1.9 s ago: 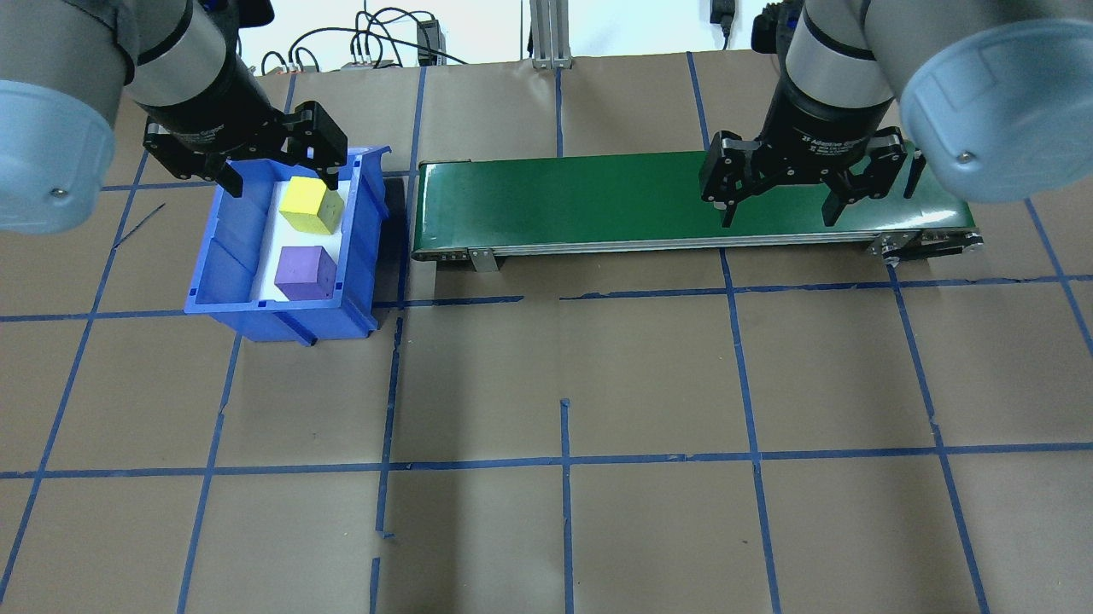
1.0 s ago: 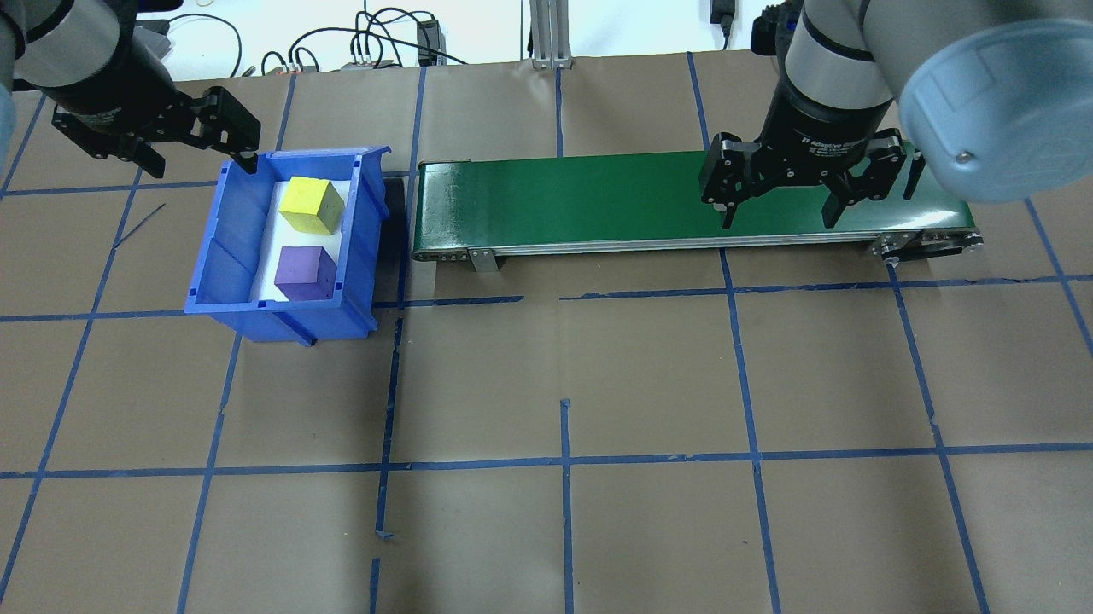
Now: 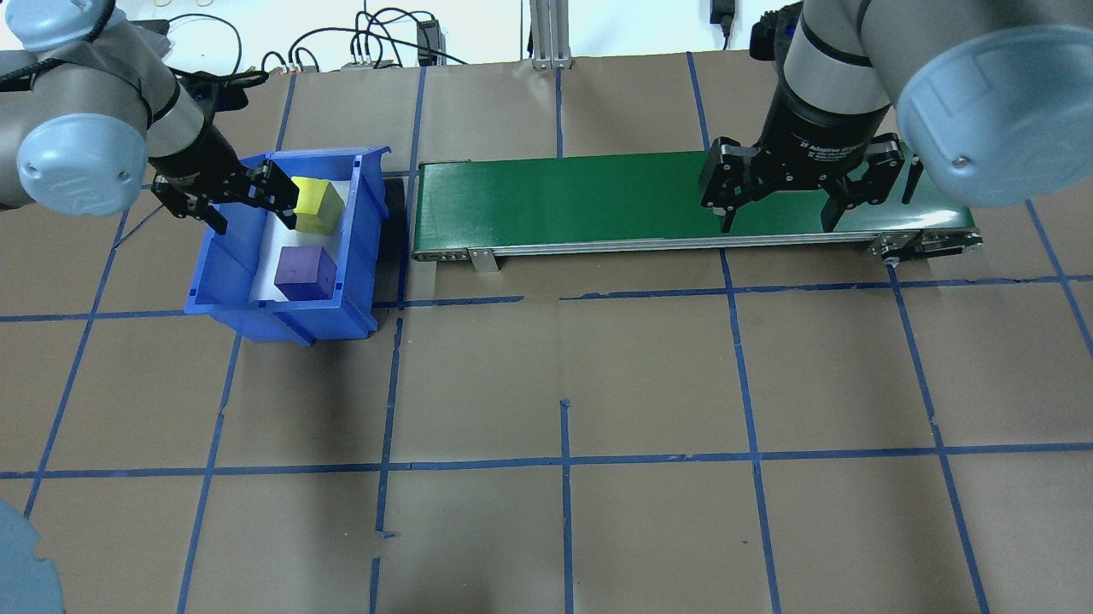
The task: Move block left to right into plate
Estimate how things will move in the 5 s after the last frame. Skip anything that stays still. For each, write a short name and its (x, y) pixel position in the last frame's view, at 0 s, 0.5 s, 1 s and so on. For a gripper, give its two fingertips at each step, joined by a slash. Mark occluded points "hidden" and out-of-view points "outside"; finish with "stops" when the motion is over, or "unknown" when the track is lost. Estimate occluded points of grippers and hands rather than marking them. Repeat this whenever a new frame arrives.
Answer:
purple block: (304, 273) (304, 273) (304, 273) (304, 273) (294, 259) (300, 222) (344, 158) (411, 179) (430, 192) (474, 193) (501, 191)
robot's left gripper: (225, 226)/(290, 221) (261, 262)/(321, 253) (265, 256)/(324, 249) (284, 261)/(322, 257) (294, 250)/(302, 249) (274, 167)/(283, 168) (362, 138)/(371, 138) (419, 162)/(428, 162) (399, 175)/(456, 174) (353, 144)/(415, 142) (204, 128)/(266, 137)

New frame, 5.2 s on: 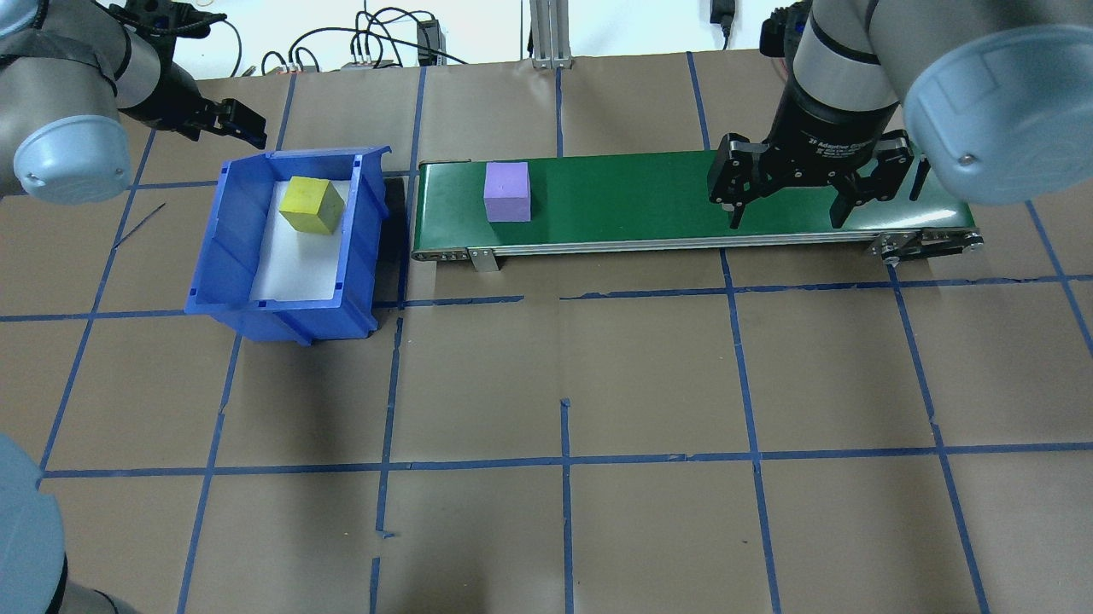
purple block: (507, 191) (530, 191) (551, 189) (568, 189) (596, 188) (620, 188) (632, 186) (667, 184) (690, 184) (713, 183) (729, 182)
yellow block: (311, 205) (311, 205) (311, 205) (311, 205) (311, 205) (304, 196) (290, 169) (359, 126) (408, 161) (427, 176) (434, 182)
robot's left gripper: (200, 133)/(262, 141) (232, 150)/(289, 155) (258, 161)/(313, 164) (270, 172)/(322, 175) (286, 193)/(331, 195) (300, 192)/(317, 192) (283, 130)/(303, 131) (354, 117)/(374, 119) (402, 151)/(421, 153) (423, 169)/(442, 170) (405, 169)/(460, 172)
robot's right gripper: (735, 221)/(830, 221) (735, 221)/(830, 221) (735, 221)/(830, 221) (735, 220)/(830, 221) (741, 215)/(836, 216) (738, 215)/(826, 219) (720, 234)/(798, 237) (724, 232)/(799, 234) (749, 184)/(819, 188) (819, 152)/(881, 162) (844, 154)/(899, 165)

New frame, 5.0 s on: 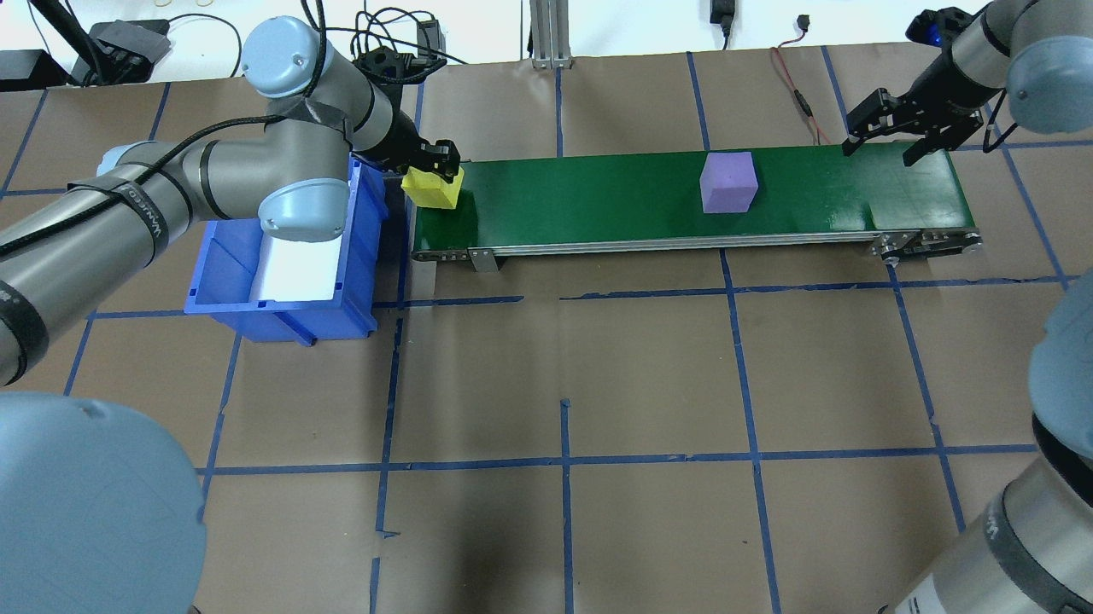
purple block: (729, 182) (758, 181) (774, 179) (802, 179) (824, 177) (843, 177) (882, 174) (951, 172) hidden hidden hidden
yellow block: (434, 182) (455, 179) (469, 178) (496, 177) (521, 175) (545, 174) (565, 174) (584, 173) (607, 172) (636, 171) (656, 171)
robot's left gripper: (405, 169)/(460, 172) (392, 153)/(451, 153) (287, 152)/(359, 159) (204, 202)/(289, 206) (204, 197)/(290, 200) (231, 188)/(313, 187) (220, 195)/(304, 193) (193, 221)/(283, 218) (191, 225)/(282, 219) (177, 224)/(270, 221) (177, 226)/(271, 222)
robot's right gripper: (843, 154)/(899, 165) (838, 163)/(893, 175) (844, 140)/(900, 156) (804, 137)/(861, 155) (794, 162)/(845, 174) (822, 185)/(844, 187) (873, 176)/(895, 176) (1028, 203)/(1052, 200) outside outside outside

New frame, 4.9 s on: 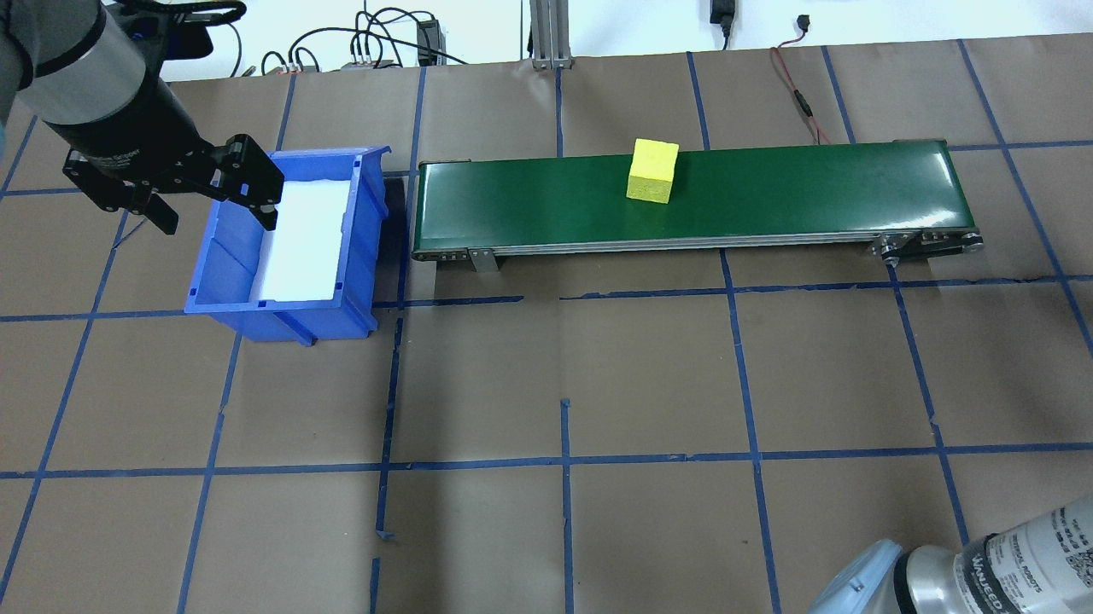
yellow block: (652, 171) (668, 171) (698, 169) (719, 167) (739, 167) (763, 165) (783, 165) (802, 165) (815, 165) (869, 164) (990, 198)
robot's right gripper: outside outside (1088, 232)/outside (947, 170)/(1009, 169) (849, 139)/(911, 144) (800, 126)/(862, 136) (772, 134)/(832, 146) (768, 155)/(820, 164) (792, 167)/(819, 170) (843, 165)/(872, 165) (1019, 233)/(1045, 231)

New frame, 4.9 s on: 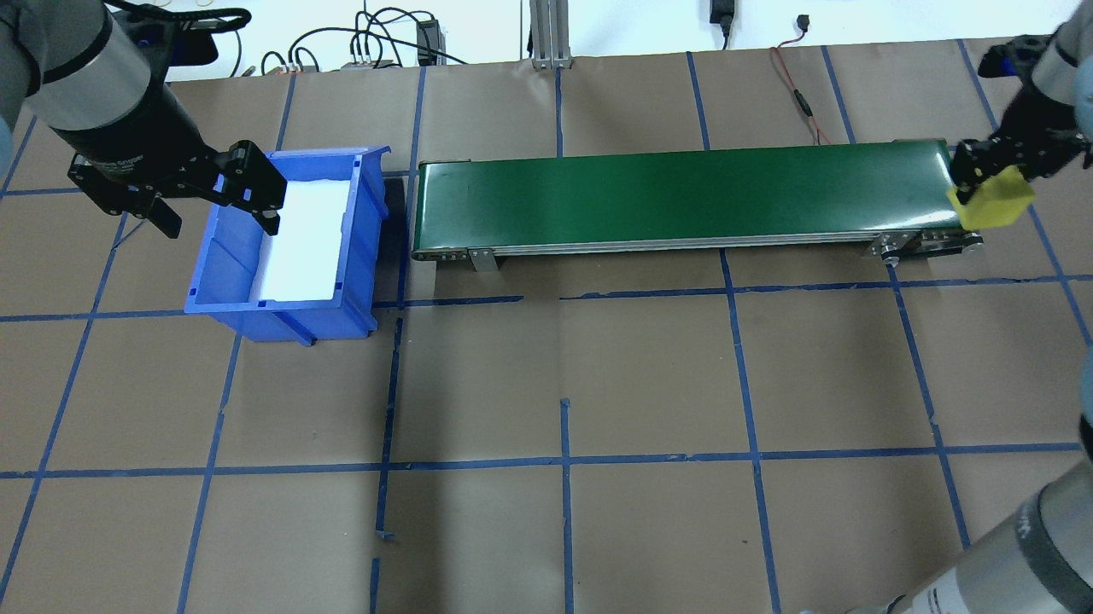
robot's right gripper: (967, 201)/(993, 199) outside outside outside outside outside outside outside (994, 191)/outside (758, 200)/(858, 212) (706, 190)/(803, 201)

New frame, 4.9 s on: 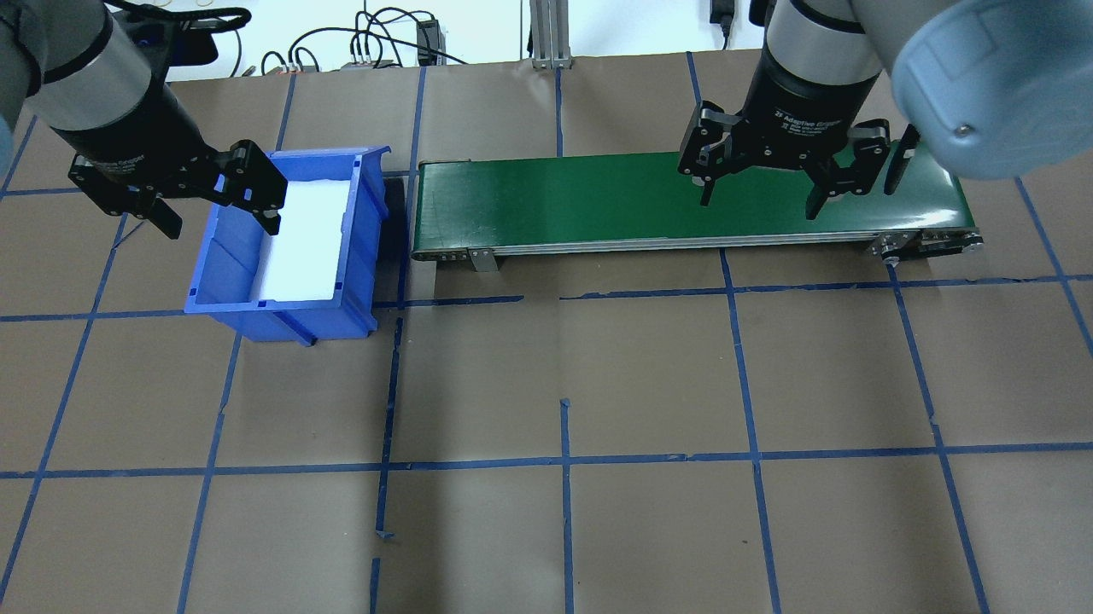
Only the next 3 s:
robot's right gripper: (708, 197)/(805, 210) (735, 172)/(832, 178) (758, 166)/(856, 170) (758, 167)/(856, 170) (763, 169)/(861, 173) (780, 175)/(878, 178) (780, 178)/(879, 181)

